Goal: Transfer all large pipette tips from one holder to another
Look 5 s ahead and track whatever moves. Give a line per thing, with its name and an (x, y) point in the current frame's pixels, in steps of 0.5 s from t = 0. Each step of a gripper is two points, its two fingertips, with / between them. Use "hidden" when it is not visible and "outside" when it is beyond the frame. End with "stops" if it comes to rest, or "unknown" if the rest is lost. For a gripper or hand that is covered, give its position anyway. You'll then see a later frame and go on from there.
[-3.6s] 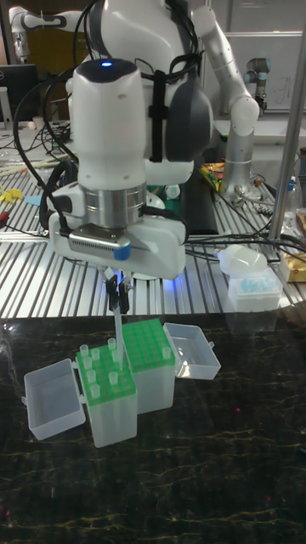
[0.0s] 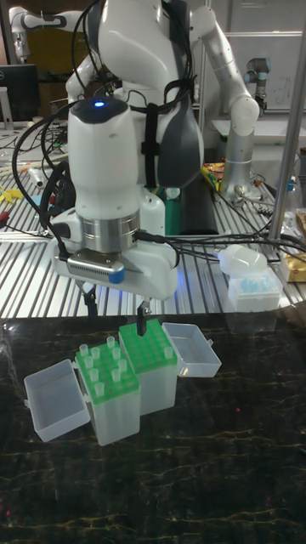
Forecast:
robot gripper: (93, 319)/(142, 335) (112, 317)/(158, 335) (131, 315)/(174, 335) (140, 321)/(182, 341) (145, 327)/(187, 348) (147, 333)/(187, 354) (148, 337)/(188, 359) (149, 340)/(189, 362) (150, 342)/(190, 365) (152, 344)/(188, 364) (156, 346)/(184, 362)

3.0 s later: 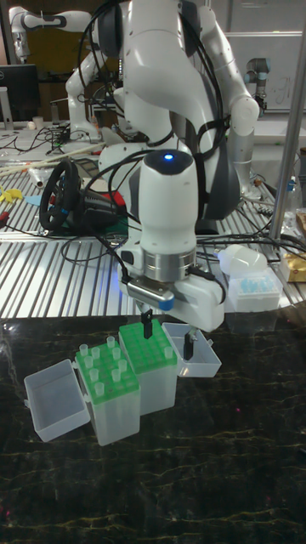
large clear pipette tip: (168, 372) (168, 372) (168, 372) (168, 372) (168, 372) (168, 372) (168, 371) (168, 365) (169, 359) (167, 346) (164, 334)
robot gripper: (148, 337)/(188, 359) (149, 340)/(189, 362) (150, 342)/(190, 365) (152, 344)/(188, 364) (156, 346)/(184, 362) (160, 349)/(178, 359) (165, 350)/(174, 355) (165, 343)/(174, 348) (166, 336)/(175, 341) (162, 322)/(171, 327) (159, 307)/(168, 313)

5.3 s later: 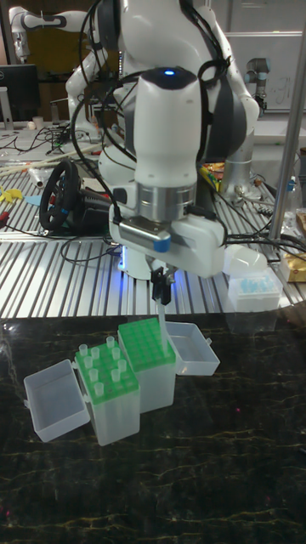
large clear pipette tip: (163, 327) (157, 321) (153, 323) (149, 327) (144, 332) (139, 337) (133, 343) (132, 345) (130, 347) (130, 353) (130, 362)
robot gripper: (157, 299)/(165, 305) (152, 292)/(161, 297) (148, 294)/(157, 299) (144, 297)/(154, 302) (139, 302)/(149, 308) (133, 308)/(143, 313) (128, 313)/(138, 319) (126, 315)/(136, 321) (125, 317)/(135, 323) (122, 318)/(135, 326) (118, 318)/(138, 328)

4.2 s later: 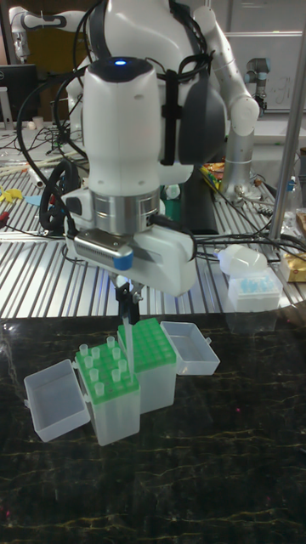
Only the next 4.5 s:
large clear pipette tip: (130, 348) (130, 357) (130, 365) (130, 374) (131, 383) (131, 392) (131, 399) stops
robot gripper: (124, 318)/(134, 324) (120, 318)/(136, 327) (116, 318)/(139, 330) (113, 318)/(141, 332) (109, 317)/(144, 335) (105, 317)/(146, 338) (102, 317)/(148, 340) (105, 312)/(156, 328) (108, 308)/(162, 319) (110, 305)/(166, 311)

